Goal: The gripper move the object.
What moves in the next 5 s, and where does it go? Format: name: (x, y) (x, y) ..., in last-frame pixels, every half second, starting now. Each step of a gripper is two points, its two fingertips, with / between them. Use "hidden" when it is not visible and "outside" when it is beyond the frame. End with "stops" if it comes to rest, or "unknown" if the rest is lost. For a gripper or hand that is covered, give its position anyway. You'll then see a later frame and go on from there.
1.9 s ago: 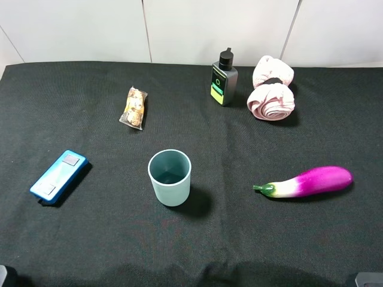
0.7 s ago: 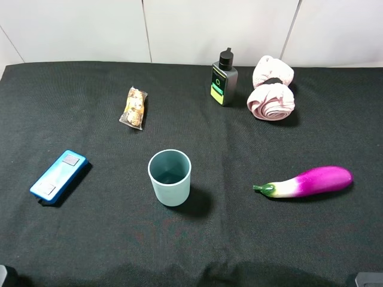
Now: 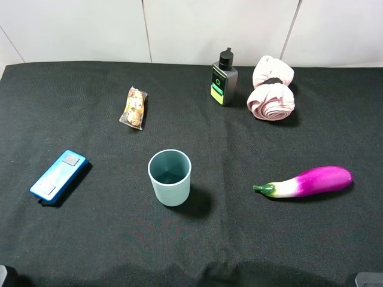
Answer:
black robot gripper: outside (336, 60)/(334, 51) (275, 81)/(274, 72) (228, 123)/(236, 113) (200, 140)/(220, 122) (171, 157)/(204, 131) (169, 166)/(201, 140) (167, 174)/(198, 149) (168, 182)/(198, 156) (173, 186)/(197, 163) (179, 179)/(190, 170)

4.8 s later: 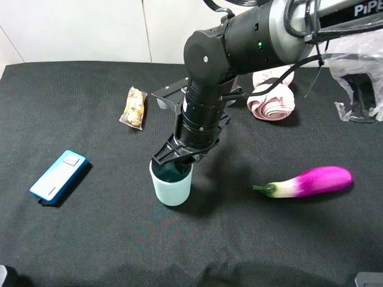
light teal plastic cup: (171, 177) (174, 175) (178, 174) (180, 166) (186, 138) (204, 101) (233, 67) (275, 51) (309, 47) (337, 46) (332, 57)
black robot gripper: (178, 180)/(190, 169) (182, 177)/(188, 171) (186, 175)/(189, 172) (188, 167)/(191, 164) (194, 139)/(197, 136) (214, 101)/(217, 98) (244, 66)/(248, 63) (288, 51)/(292, 49) (321, 48)/(325, 46) (348, 48)/(352, 47) (341, 59)/(346, 59)

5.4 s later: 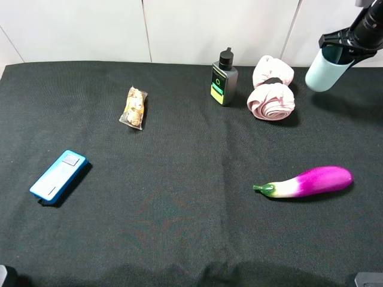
light teal plastic cup: (329, 65) (325, 74) (321, 82) stops
black robot gripper: (336, 68)/(341, 67) (332, 77)/(336, 76) (327, 84)/(333, 84) (324, 84)/(336, 85) (318, 84)/(343, 87) (320, 78)/(351, 80) (327, 65)/(371, 64) (341, 55)/(381, 55) (353, 41)/(382, 43) outside outside

